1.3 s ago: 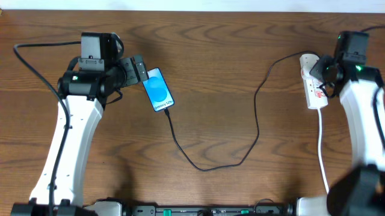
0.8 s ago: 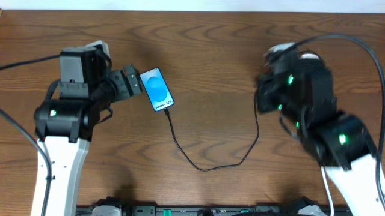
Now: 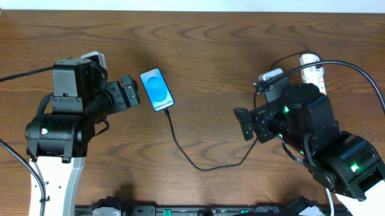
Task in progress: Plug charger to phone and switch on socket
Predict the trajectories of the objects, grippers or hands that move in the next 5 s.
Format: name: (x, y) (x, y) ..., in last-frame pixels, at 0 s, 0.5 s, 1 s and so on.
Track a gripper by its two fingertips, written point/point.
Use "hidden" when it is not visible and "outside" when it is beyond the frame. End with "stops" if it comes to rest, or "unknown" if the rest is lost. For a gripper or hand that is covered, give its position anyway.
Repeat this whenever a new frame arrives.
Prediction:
robot's left gripper: (103, 93)/(136, 84) (97, 101)/(131, 92) (62, 146)/(100, 134) (75, 126)/(108, 117) (88, 122)/(116, 114) (97, 128)/(121, 119) stops
robot's right gripper: (236, 110)/(270, 95) (237, 113)/(271, 98) (237, 113)/(271, 98) (237, 114)/(271, 98) (237, 114)/(271, 98) (237, 114)/(271, 98) (237, 114)/(271, 98) (237, 114)/(271, 98) (241, 118)/(275, 101) (258, 113)/(294, 102) (254, 126)/(286, 115)

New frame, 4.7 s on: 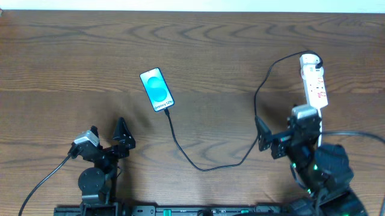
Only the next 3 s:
robot's right gripper: (256, 118)/(291, 107) (254, 130)/(285, 119) (252, 130)/(283, 120) (251, 132)/(281, 123) stops

